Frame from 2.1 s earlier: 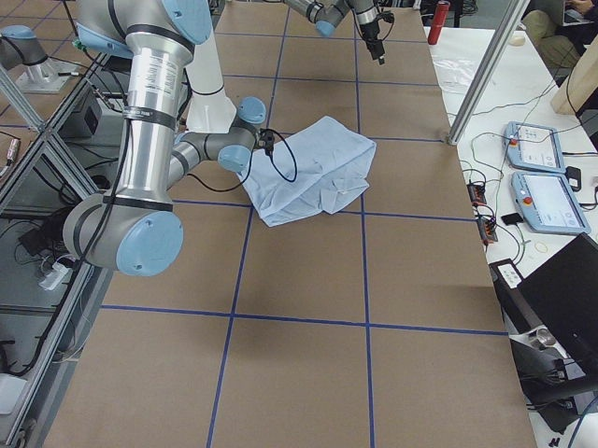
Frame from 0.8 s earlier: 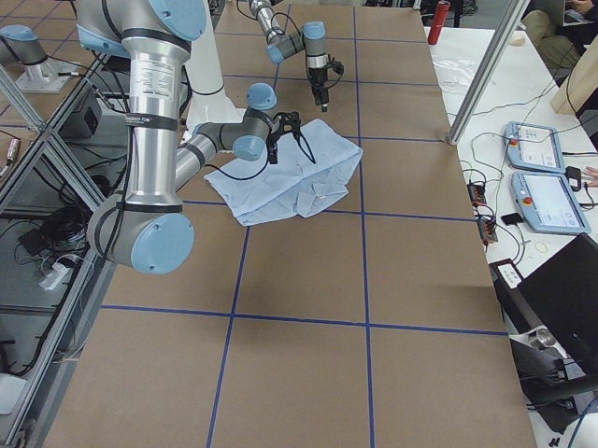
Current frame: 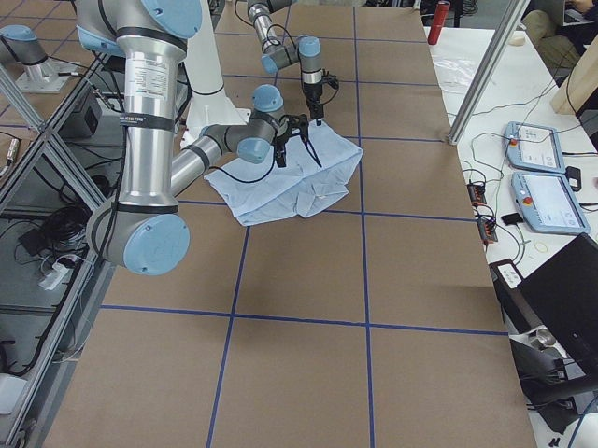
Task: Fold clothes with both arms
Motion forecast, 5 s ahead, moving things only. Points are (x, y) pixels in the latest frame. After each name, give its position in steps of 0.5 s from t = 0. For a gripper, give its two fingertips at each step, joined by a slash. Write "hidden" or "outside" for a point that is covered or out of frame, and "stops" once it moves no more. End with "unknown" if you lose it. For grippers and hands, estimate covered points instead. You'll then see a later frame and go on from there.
light blue shirt: (288, 173) (288, 173) (289, 172) (305, 163) (320, 156) (334, 151) (346, 148) stops
robot's left gripper: (314, 119)/(319, 126) (312, 122)/(317, 128) (313, 124)/(314, 125) (328, 117)/(328, 117) (364, 113)/(364, 114) (392, 116)/(392, 116) (398, 112)/(400, 114) (391, 97)/(398, 104) (367, 75)/(372, 81) (355, 68)/(360, 74) (353, 70)/(358, 76)
robot's right gripper: (283, 143)/(284, 165) (283, 143)/(284, 165) (285, 143)/(286, 165) (290, 146)/(290, 168) (293, 147)/(294, 169) (297, 148)/(297, 169) (301, 146)/(302, 168) (308, 146)/(308, 167) (302, 136)/(303, 152) (291, 139)/(293, 153) (287, 141)/(290, 154)

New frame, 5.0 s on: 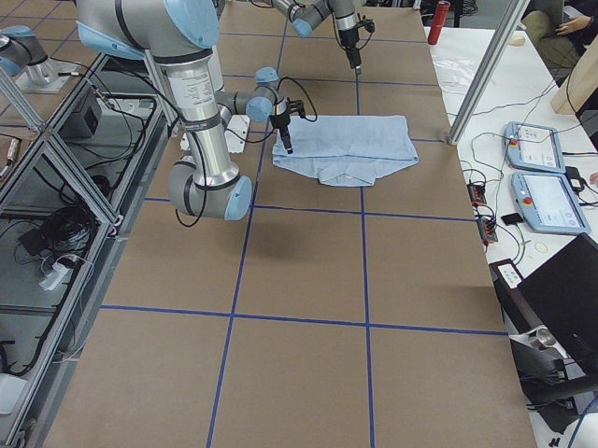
robot's left gripper: (353, 70)/(358, 76) (352, 72)/(356, 78) (348, 76)/(352, 82) (345, 79)/(350, 84) (345, 79)/(350, 84) (346, 79)/(350, 85) (347, 81)/(351, 87) (347, 82)/(351, 88) (347, 82)/(351, 87) (330, 89)/(334, 94) (287, 105)/(292, 111)
robot's right gripper: (287, 141)/(290, 154) (288, 146)/(291, 158) (295, 153)/(300, 165) (288, 177)/(293, 189) (301, 160)/(307, 172) (322, 147)/(328, 159) (329, 151)/(336, 161) (336, 169)/(344, 179) (347, 179)/(356, 190) (334, 165)/(342, 179) (311, 154)/(314, 170)

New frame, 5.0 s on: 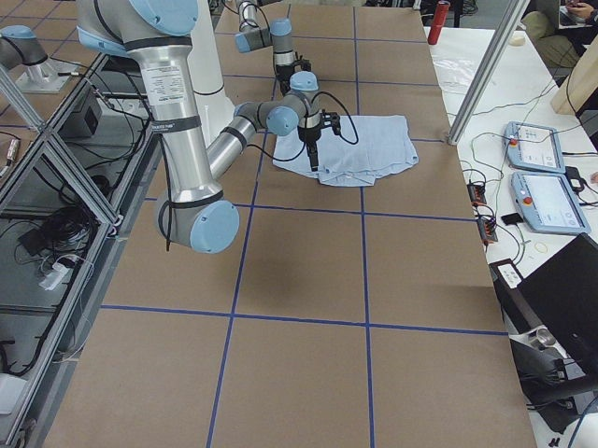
robot's left gripper: (288, 105)/(293, 111) (276, 112)/(281, 119) (277, 114)/(282, 121) (279, 117)/(283, 122) (279, 118)/(283, 123) (279, 119)/(282, 123) (281, 120)/(282, 122) stops
robot's right gripper: (311, 154)/(315, 170) (298, 151)/(299, 168) (294, 148)/(293, 165) (293, 148)/(293, 165) (293, 148)/(293, 165) (293, 148)/(293, 165) (293, 148)/(293, 165) (289, 141)/(286, 158) (286, 135)/(277, 150) (288, 143)/(276, 156) (285, 147)/(272, 160)

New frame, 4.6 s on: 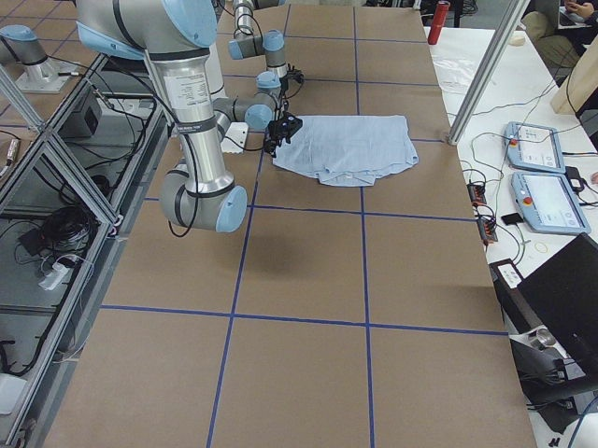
light blue shirt: (346, 148) (346, 148) (346, 148) (346, 148) (347, 147) (346, 146) (342, 144) (323, 140) stops
robot's left gripper: (284, 119)/(284, 119) (284, 119)/(284, 119) (285, 119)/(285, 119) (285, 119)/(285, 119) (285, 119)/(285, 119) (285, 118)/(285, 118) (280, 108)/(280, 108) (260, 94)/(260, 94) (251, 80)/(251, 81) (280, 85)/(280, 85) (314, 95)/(314, 95)
robot's right gripper: (288, 144)/(275, 157) (285, 148)/(272, 160) (285, 150)/(271, 162) (283, 154)/(273, 163) (278, 157)/(278, 157) (281, 149)/(281, 149) (280, 138)/(279, 139) (260, 124)/(260, 124) (256, 118)/(255, 118) (283, 123)/(283, 123) (314, 126)/(314, 127)

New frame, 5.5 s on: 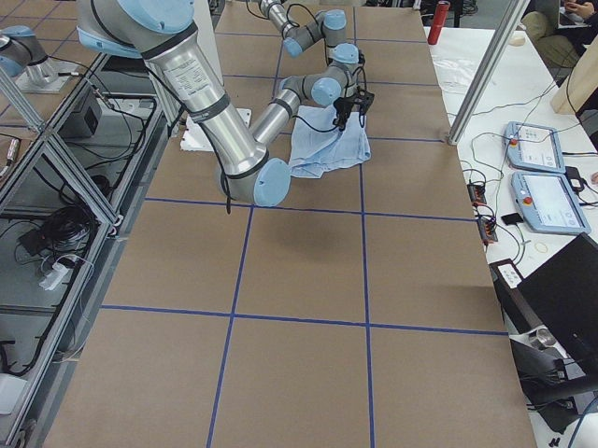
robot's left gripper: (342, 101)/(342, 101) (351, 99)/(351, 99) (354, 101)/(354, 101) (356, 97)/(359, 100) (359, 84)/(368, 91) (361, 51)/(363, 59) (369, 13)/(365, 24) outside outside outside outside
robot's right gripper: (344, 131)/(344, 131) (359, 137)/(359, 138) (364, 138)/(364, 138) (369, 136)/(366, 141) (378, 133)/(372, 148) (389, 166)/(389, 184) (395, 220)/(405, 242) (369, 272)/(382, 300) (350, 290)/(361, 321) (356, 284)/(361, 316) (354, 282)/(356, 314)

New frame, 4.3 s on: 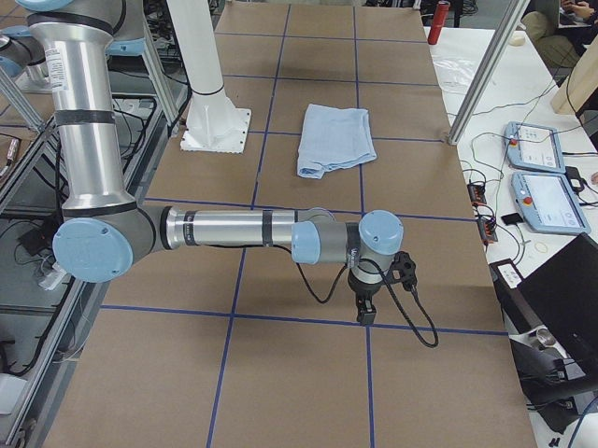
robot's right gripper: (354, 287)/(361, 319) (355, 283)/(359, 315) (349, 284)/(348, 316) (340, 293)/(338, 325) (340, 293)/(337, 326) (341, 292)/(338, 325) (341, 292)/(339, 324) (340, 293)/(338, 326) stops

